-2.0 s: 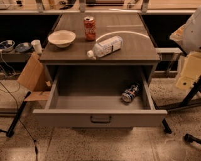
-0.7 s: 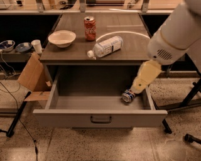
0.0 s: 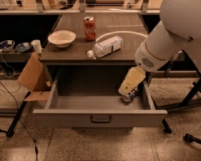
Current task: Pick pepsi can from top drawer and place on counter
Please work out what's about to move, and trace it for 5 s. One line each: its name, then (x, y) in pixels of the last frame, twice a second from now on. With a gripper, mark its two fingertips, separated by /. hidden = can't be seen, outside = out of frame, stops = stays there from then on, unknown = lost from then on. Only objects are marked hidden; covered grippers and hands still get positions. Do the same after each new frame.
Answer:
yellow-fingered robot gripper: (121, 94)/(123, 85) (118, 94)/(121, 85) (115, 95)/(117, 86) (113, 96)/(116, 86) (113, 97)/(115, 87) (114, 97)/(115, 87) (116, 98)/(117, 88) (119, 99)/(120, 89) (120, 100)/(121, 90) (122, 101)/(122, 91) (122, 100)/(122, 92)

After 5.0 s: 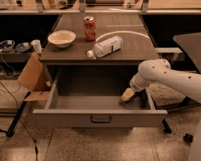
blue Pepsi can: (130, 92) (132, 88) (136, 84) (146, 78) (156, 69) (153, 57) (144, 47) (133, 46) (127, 46) stops
yellow-fingered robot gripper: (122, 100)/(122, 92) (126, 97)/(124, 90) (131, 95)/(128, 87) (140, 90)/(138, 83) (150, 83)/(148, 75) (146, 71)/(144, 64) (136, 61)/(134, 54) (126, 57)/(124, 50) (119, 55)/(118, 49) stops

